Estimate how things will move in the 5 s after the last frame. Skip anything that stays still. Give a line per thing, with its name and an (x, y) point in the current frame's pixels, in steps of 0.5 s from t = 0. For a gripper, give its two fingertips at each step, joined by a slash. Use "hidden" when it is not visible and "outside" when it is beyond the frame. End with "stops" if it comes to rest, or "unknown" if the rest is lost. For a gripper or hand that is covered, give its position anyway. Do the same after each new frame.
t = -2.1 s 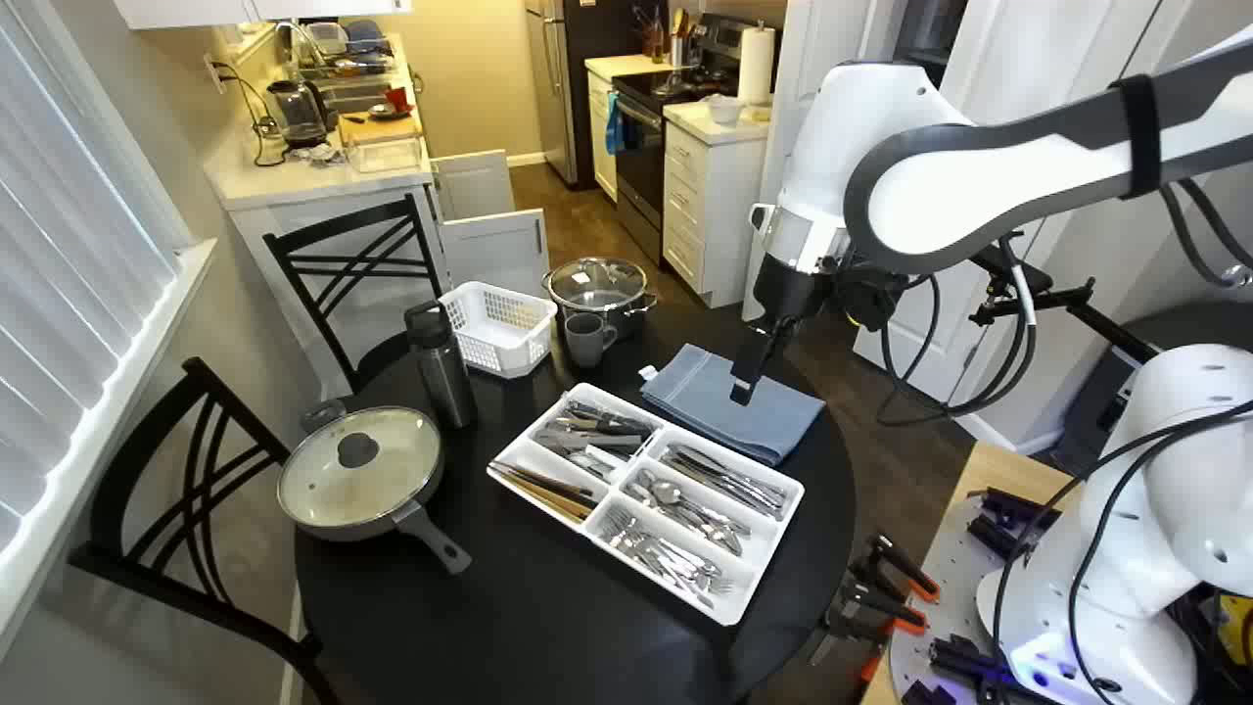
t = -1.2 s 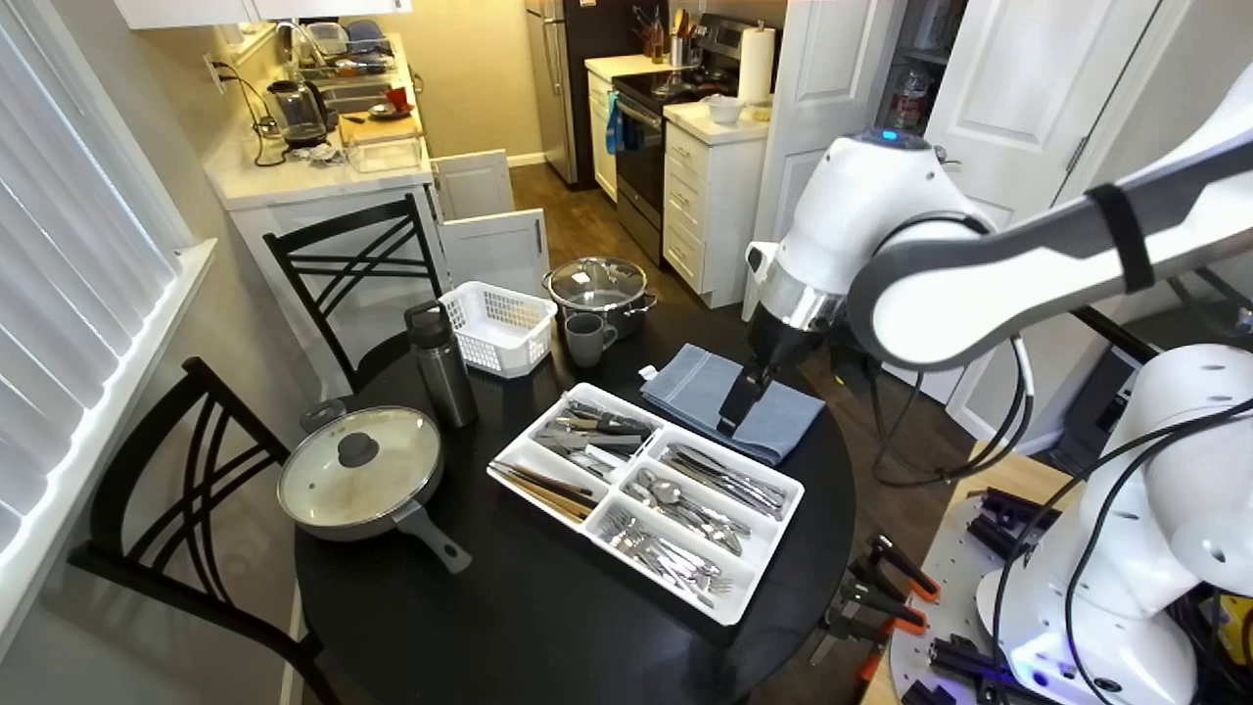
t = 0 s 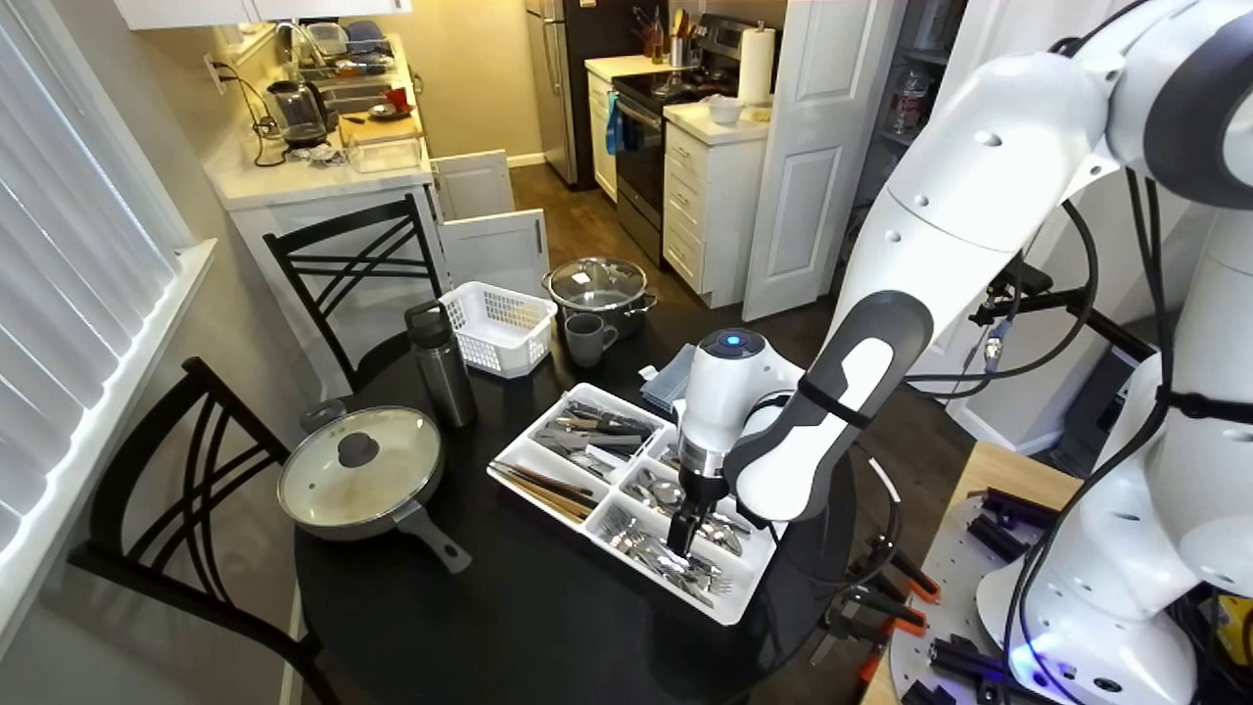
gripper: (707, 512)/(682, 552) (699, 527)/(674, 567) (690, 539)/(669, 571) (687, 545)/(669, 572) (672, 542)/(652, 564) (663, 548)/(656, 556) (655, 543)/(651, 548) (642, 526)/(638, 531) (670, 552)/(667, 557) (675, 559)/(671, 564) (660, 549)/(656, 554)

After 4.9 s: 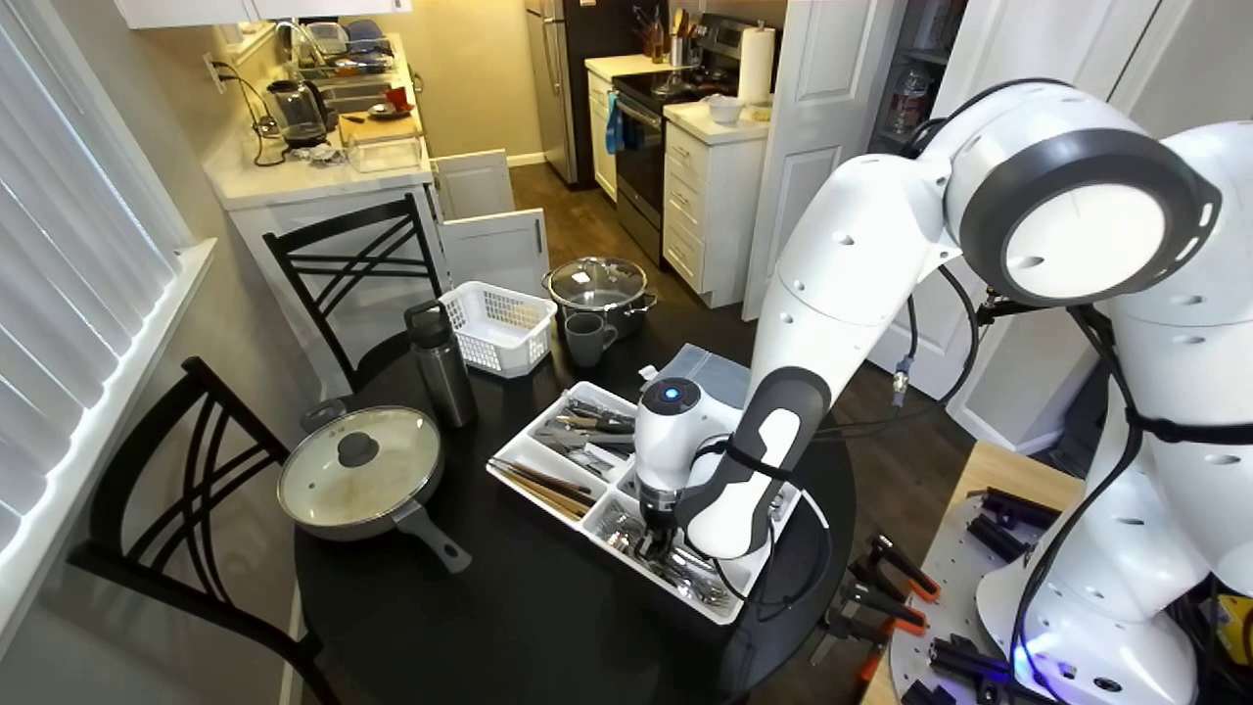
gripper: (664, 551)/(660, 556) (657, 548)/(653, 553) (656, 551)/(654, 554) (647, 542)/(645, 544) (638, 528)/(636, 532) (660, 546)/(658, 549) (665, 552)/(662, 555) (654, 553)/(652, 556) (662, 553)/(654, 565) (658, 558)/(656, 561) (649, 549)/(646, 553)

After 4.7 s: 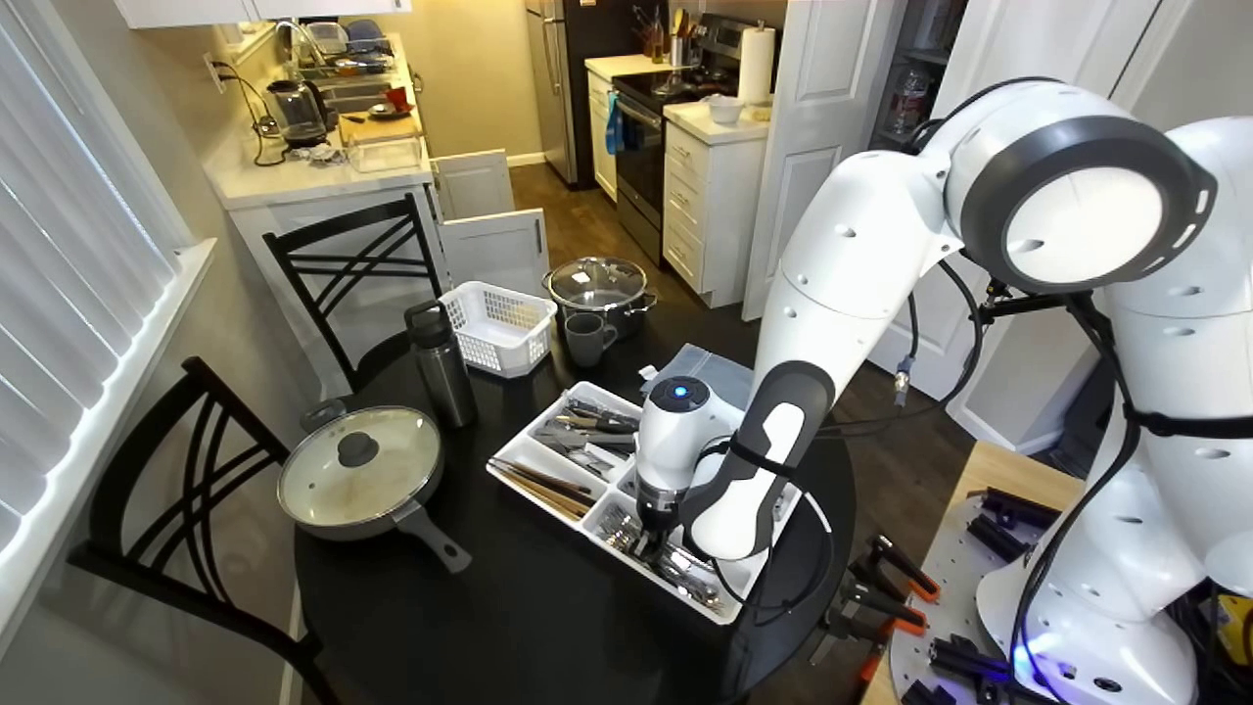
gripper: (655, 554)/(653, 558) (646, 551)/(646, 551) (652, 545)/(644, 555) (665, 544)/(647, 568) (659, 554)/(656, 558) (653, 548)/(651, 551) (640, 537)/(638, 539) (659, 544)/(647, 560) (670, 529)/(645, 563) (667, 536)/(647, 562) (669, 545)/(664, 551)

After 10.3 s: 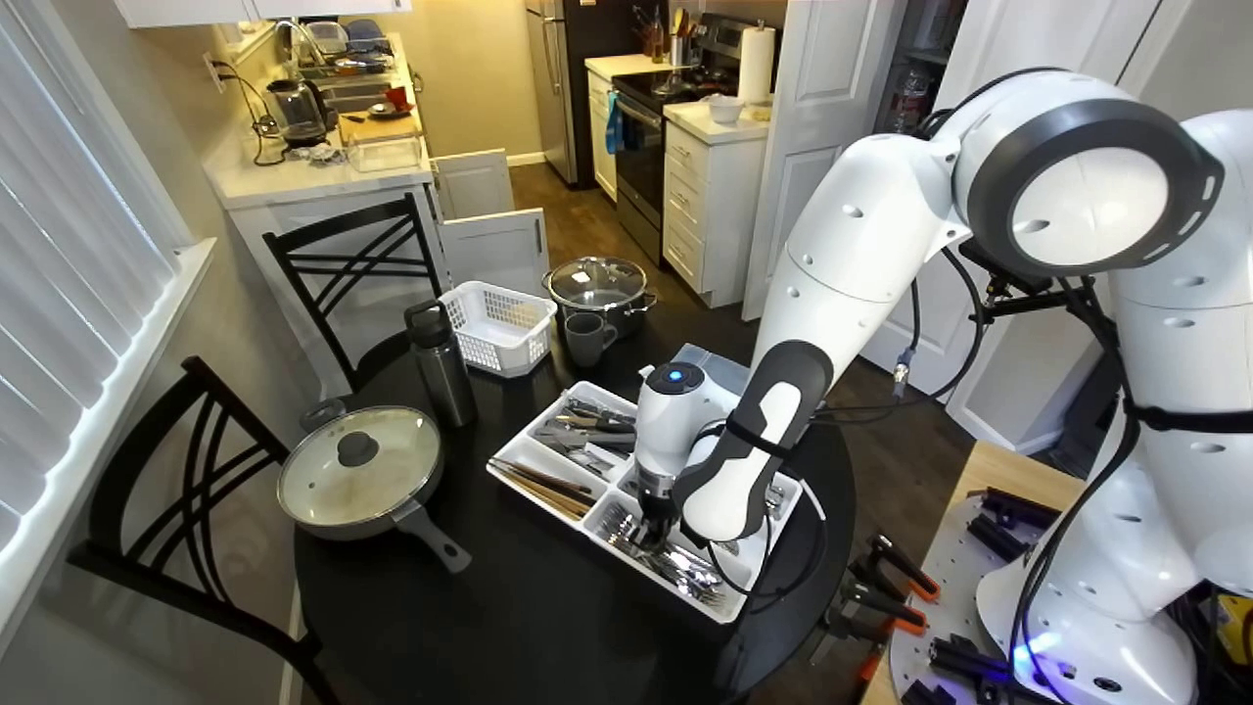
silver fork: (658, 552) (656, 549) (653, 521) (680, 474) (718, 421) (743, 396) (740, 426) (742, 445) stops
gripper: (658, 547)/(656, 549) (654, 542)/(652, 544) (648, 522)/(646, 525) (677, 455)/(675, 457) (731, 386)/(729, 387) (741, 391)/(739, 393) (725, 420)/(718, 429) (731, 433)/(730, 437) (730, 437)/(729, 439) (742, 422)/(738, 437) (747, 419)/(743, 436)

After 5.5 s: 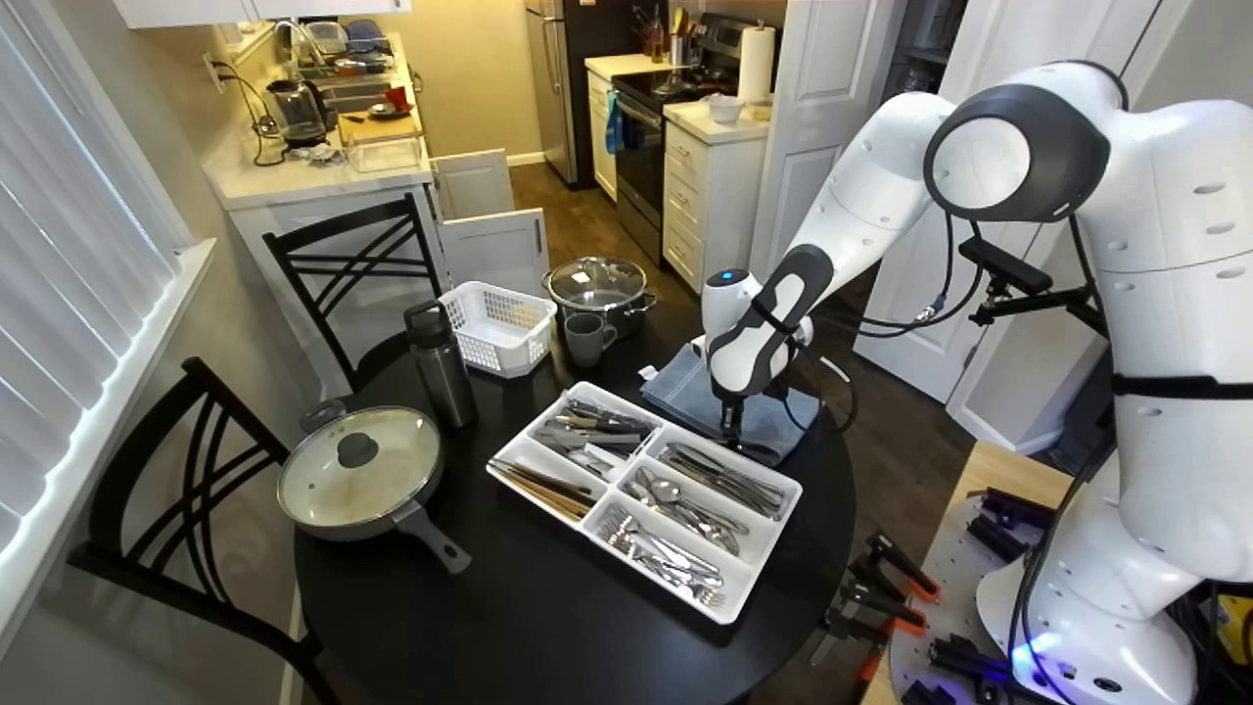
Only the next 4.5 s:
silver fork: (742, 445) (734, 443) (732, 443) (721, 434) (710, 417) (715, 405) stops
gripper: (736, 435)/(734, 445) (723, 435)/(720, 446) (720, 440)/(719, 442) (716, 436)/(715, 438) (711, 415)/(709, 417) (717, 403)/(715, 405) stops

